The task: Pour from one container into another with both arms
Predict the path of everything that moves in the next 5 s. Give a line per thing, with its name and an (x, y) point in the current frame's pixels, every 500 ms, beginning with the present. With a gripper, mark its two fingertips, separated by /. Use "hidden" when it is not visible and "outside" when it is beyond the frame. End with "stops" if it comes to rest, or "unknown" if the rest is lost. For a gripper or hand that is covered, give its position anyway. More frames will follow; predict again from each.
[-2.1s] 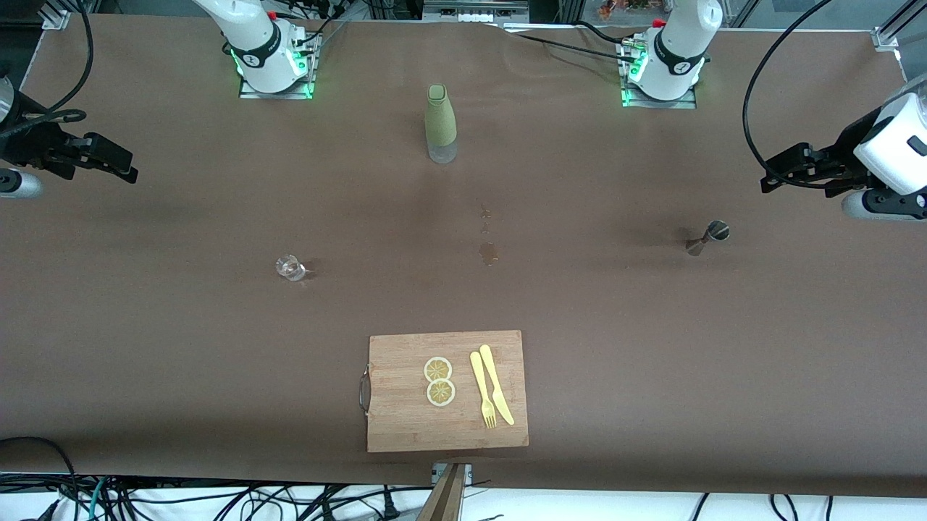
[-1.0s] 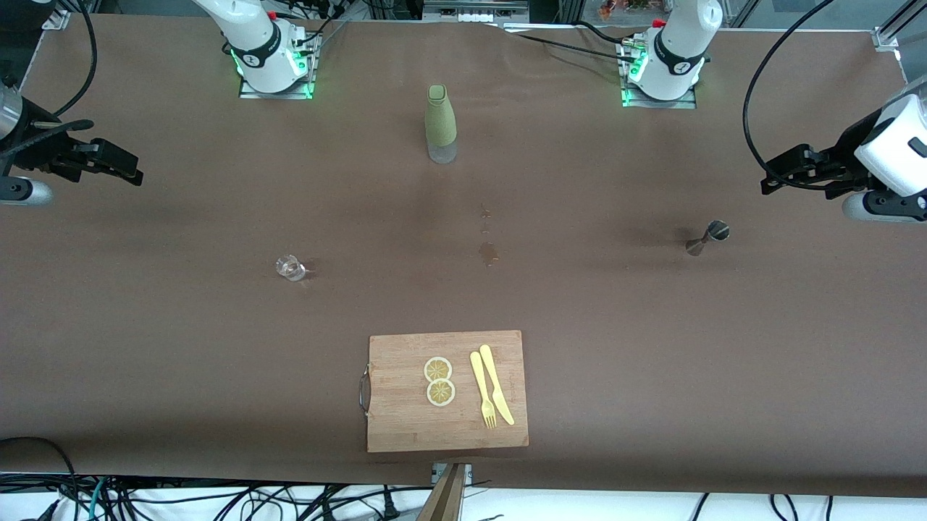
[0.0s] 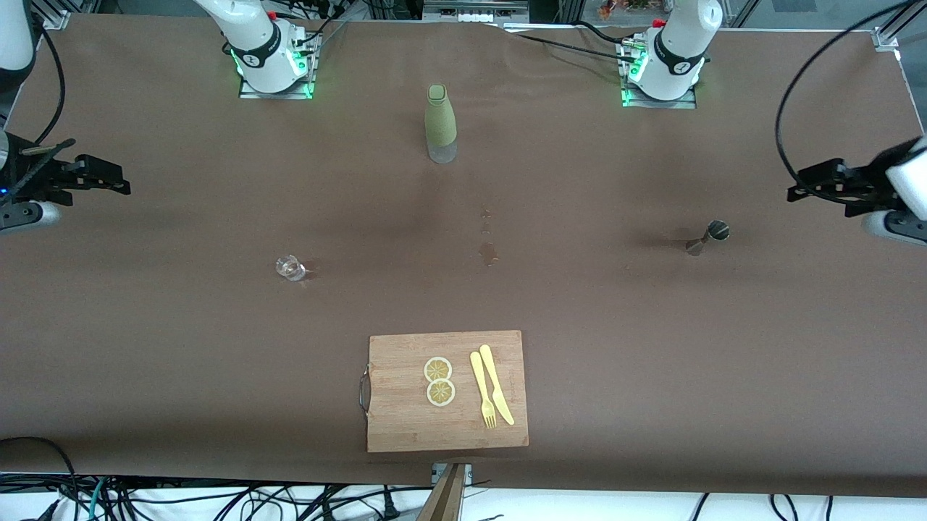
robot's left gripper: (791, 195)/(843, 209) (815, 195)/(836, 228) (774, 190)/(773, 231) (747, 208)/(749, 248) (736, 215)/(742, 251) (715, 217)/(720, 252) (708, 219)/(712, 254) (700, 222)/(705, 256) (699, 227)/(703, 253) (698, 233)/(700, 247) (691, 238)/(692, 246)
robot's right gripper: (72, 200)/(126, 190) (86, 218)/(120, 188) (144, 256)/(156, 217) (197, 287)/(206, 247) (251, 295)/(257, 257) (278, 284)/(278, 246) (296, 286)/(297, 249) (303, 284)/(303, 249) (307, 275)/(307, 265) (312, 274)/(312, 269) (330, 278)/(330, 273)

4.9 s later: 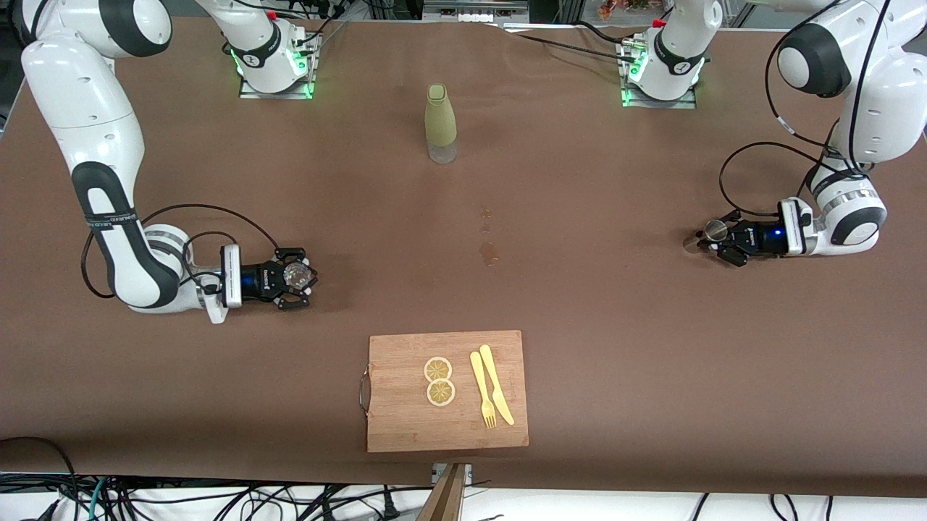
small clear glass: (297, 275) (322, 285) (363, 285) (397, 282) (433, 272) (436, 265) stops
metal jigger: (705, 237) (658, 255) (578, 269) (522, 268) (489, 266) (476, 267) (464, 268) (459, 268) stops
robot's left gripper: (697, 236)/(698, 244) (651, 253)/(651, 261) (571, 269)/(571, 277) (516, 268)/(516, 277) (485, 266)/(485, 275) (465, 268)/(466, 277) (456, 269)/(457, 278) stops
robot's right gripper: (324, 277)/(324, 272) (349, 287)/(348, 281) (388, 288)/(388, 282) (422, 286)/(422, 280) (452, 280)/(452, 274) (454, 268)/(454, 262) (449, 265)/(449, 260) (450, 264)/(450, 259) (440, 266)/(439, 261) stops

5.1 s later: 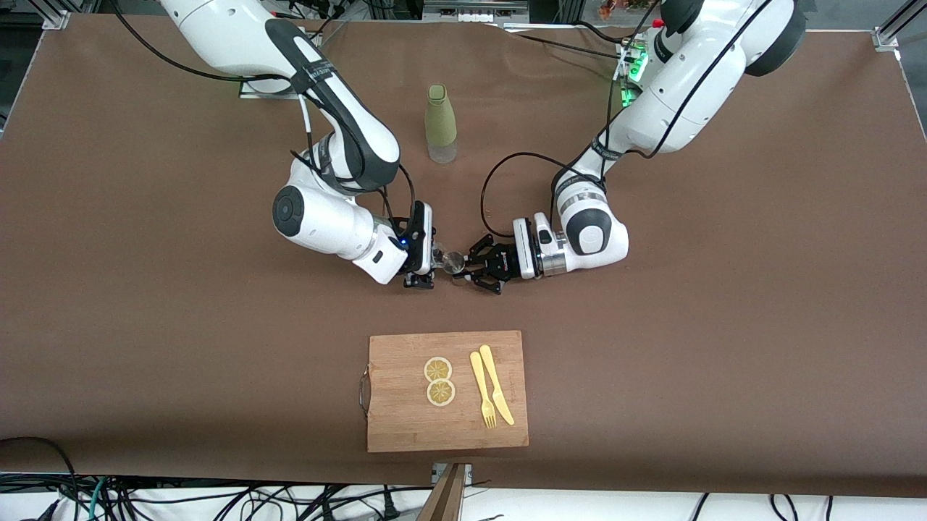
small clear glass: (439, 259) (440, 258) (434, 250) (364, 251) (300, 255) (251, 263) stops
metal jigger: (455, 268) (455, 268) (457, 269) (475, 273) (520, 270) (608, 259) (686, 242) (715, 234) stops
robot's left gripper: (452, 268)/(453, 277) (452, 269)/(453, 277) (453, 271)/(454, 280) (462, 277)/(464, 286) (514, 271)/(516, 279) (600, 258)/(600, 266) (679, 240)/(680, 248) (714, 231)/(716, 239) (711, 236)/(712, 244) (710, 233)/(712, 251) (740, 238)/(741, 275)
robot's right gripper: (439, 267)/(439, 261) (443, 266)/(444, 260) (446, 256)/(446, 250) (390, 253)/(389, 247) (327, 252)/(325, 246) (277, 264)/(277, 259) (276, 269)/(276, 264) (274, 278)/(274, 265) (239, 289)/(243, 254) (194, 282)/(199, 243) (145, 260)/(152, 221)

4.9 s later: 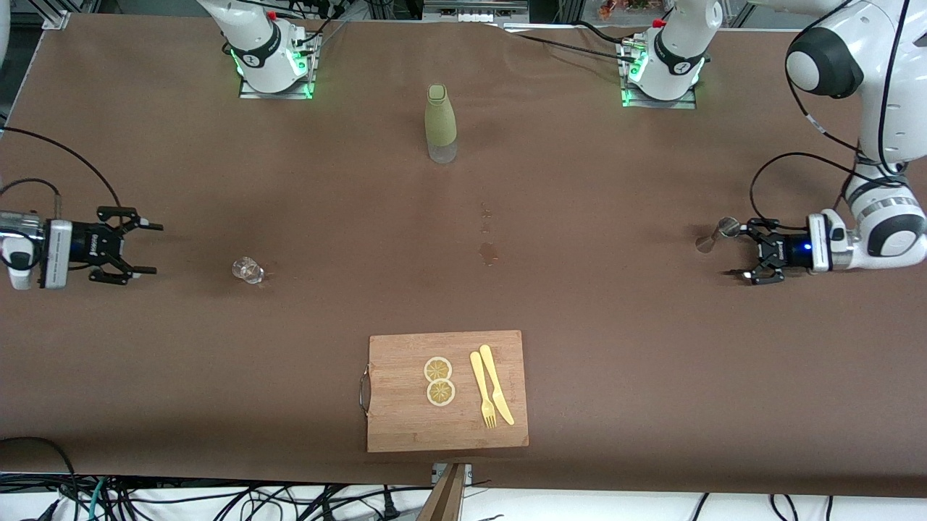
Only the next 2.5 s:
robot's left gripper: (727, 236)/(730, 271) (773, 240)/(774, 277) (799, 227)/(818, 253) (775, 203)/(819, 215) (766, 179)/(821, 183) (758, 178)/(820, 180)
robot's right gripper: (157, 269)/(163, 230) (122, 232)/(134, 195) (55, 180)/(80, 147) (63, 170)/(112, 153) (94, 152)/(145, 141) (73, 162)/(128, 162)

